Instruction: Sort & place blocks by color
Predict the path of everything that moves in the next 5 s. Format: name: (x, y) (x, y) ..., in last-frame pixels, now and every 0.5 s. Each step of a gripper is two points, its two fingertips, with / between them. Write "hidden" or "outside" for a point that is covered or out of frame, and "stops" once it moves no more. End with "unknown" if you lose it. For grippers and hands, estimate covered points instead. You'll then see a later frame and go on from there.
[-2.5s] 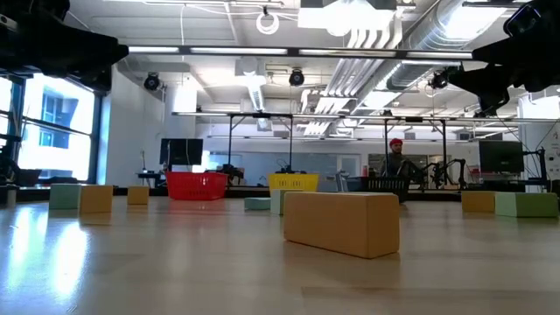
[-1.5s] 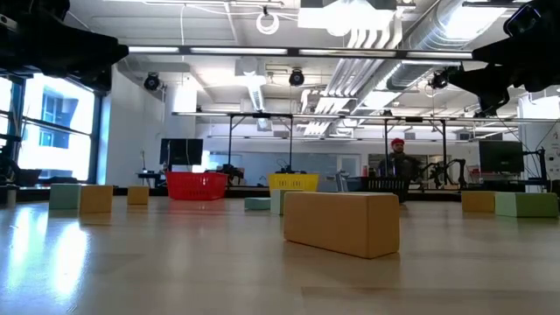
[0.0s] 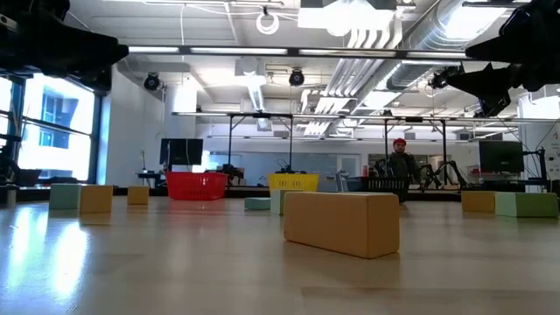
robot's left gripper: (132, 54)/(125, 50) (132, 55)/(125, 50) (132, 52)/(125, 47) (135, 55)/(128, 49) (140, 60)/(135, 56) stops
robot's right gripper: (464, 54)/(447, 78) (451, 42)/(440, 65) (448, 26)/(443, 46) (451, 35)/(452, 51) (458, 49)/(456, 62) (500, 96)/(488, 104) (528, 146)/(504, 142) (549, 188)/(517, 177) (542, 208)/(514, 196) (533, 210)/(523, 205) (539, 209)/(538, 209)

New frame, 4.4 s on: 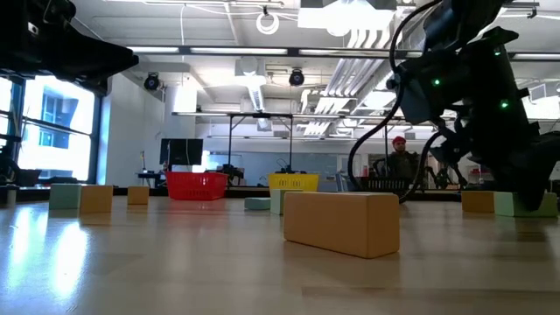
green block: (525, 204) (527, 203) (506, 194) (436, 165) (403, 163) (370, 161) (379, 178) hidden hidden hidden hidden
robot's left gripper: (142, 62)/(138, 58) (142, 62)/(138, 59) (142, 62)/(138, 59) (145, 70)/(144, 67) (145, 70)/(144, 67) (145, 70)/(144, 67) (145, 70)/(144, 67) (145, 73)/(144, 68) (144, 58)/(146, 50) (151, 93)/(156, 90) (153, 140)/(159, 139)
robot's right gripper: (535, 209)/(522, 203) (538, 209)/(537, 209) (519, 200)/(519, 200) (415, 157)/(415, 157) (361, 136)/(361, 136) (366, 163)/(366, 163) (375, 176)/(378, 174) (367, 156)/(372, 153) (349, 125)/(353, 123) (332, 121)/(335, 123) (325, 115)/(326, 118)

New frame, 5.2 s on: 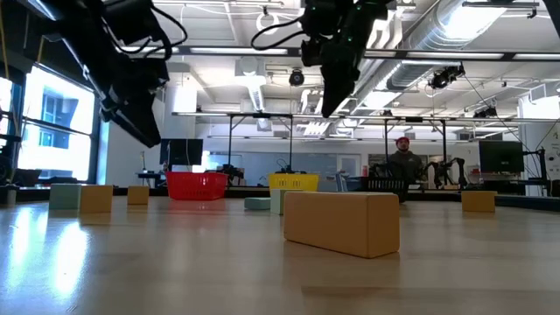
orange block: (137, 195) (137, 195) (137, 195) (141, 193) (157, 184) (198, 141) (192, 155) hidden hidden hidden hidden
robot's left gripper: (153, 146)/(160, 144) (141, 172)/(147, 174) (136, 189)/(140, 193) (138, 200)/(140, 204) (158, 187)/(160, 189) (196, 143)/(200, 144) (187, 158)/(192, 158) (187, 168)/(194, 168) (185, 168)/(196, 169) (195, 157)/(204, 157) (185, 126)/(194, 122)
robot's right gripper: (324, 114)/(325, 117) (324, 114)/(325, 116) (324, 114)/(325, 116) (324, 114)/(325, 116) (323, 113)/(325, 116) (308, 108)/(310, 111) (292, 100)/(294, 103) (287, 138)/(286, 139) (280, 151)/(276, 151) (279, 151)/(271, 150) (286, 149)/(270, 147)

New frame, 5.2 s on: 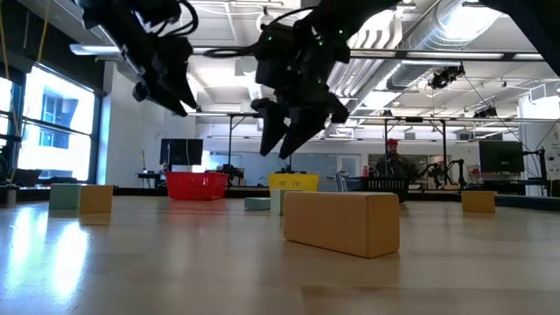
flat teal block: (258, 203) (258, 203) (258, 203) (267, 181) (275, 160) (284, 151) (291, 161) hidden hidden hidden hidden
robot's left gripper: (186, 113)/(195, 107) (189, 106)/(196, 98) (186, 107)/(194, 100) (185, 109)/(192, 102) (186, 107)/(192, 100) (175, 112)/(181, 105) (146, 123)/(153, 118) (135, 122)/(140, 114) (127, 133)/(133, 127) (119, 156)/(126, 154) (117, 179)/(124, 181)
robot's right gripper: (280, 158)/(265, 156) (277, 192)/(262, 188) (277, 211)/(263, 207) (277, 208)/(273, 208) (277, 160)/(276, 159) (291, 153)/(292, 152) (296, 168)/(299, 167) (294, 168)/(299, 166) (290, 158)/(295, 156) (279, 135)/(284, 135) (282, 138)/(287, 137)

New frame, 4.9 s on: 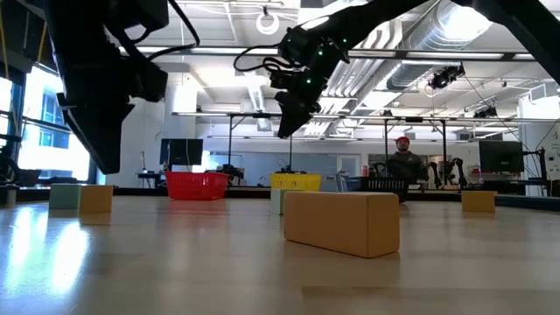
orange block: (95, 199) (95, 199) (101, 199) (131, 176) (173, 141) (191, 142) (192, 153) (188, 160) hidden hidden hidden
robot's left gripper: (119, 175)/(126, 176) (110, 194)/(116, 200) (112, 204)/(114, 209) (134, 192)/(136, 195) (176, 141)/(181, 142) (193, 138)/(199, 139) (186, 159)/(192, 161) (185, 161)/(192, 163) (189, 158)/(198, 159) (195, 130)/(203, 127) (194, 114)/(202, 110)
robot's right gripper: (281, 137)/(286, 136) (284, 139)/(289, 139) (297, 146)/(300, 146) (306, 149)/(307, 149) (322, 149)/(320, 150) (320, 143)/(316, 148) (330, 158)/(326, 164) (318, 161)/(312, 166) (318, 173)/(311, 174) (318, 193)/(311, 193) (318, 208)/(314, 207)

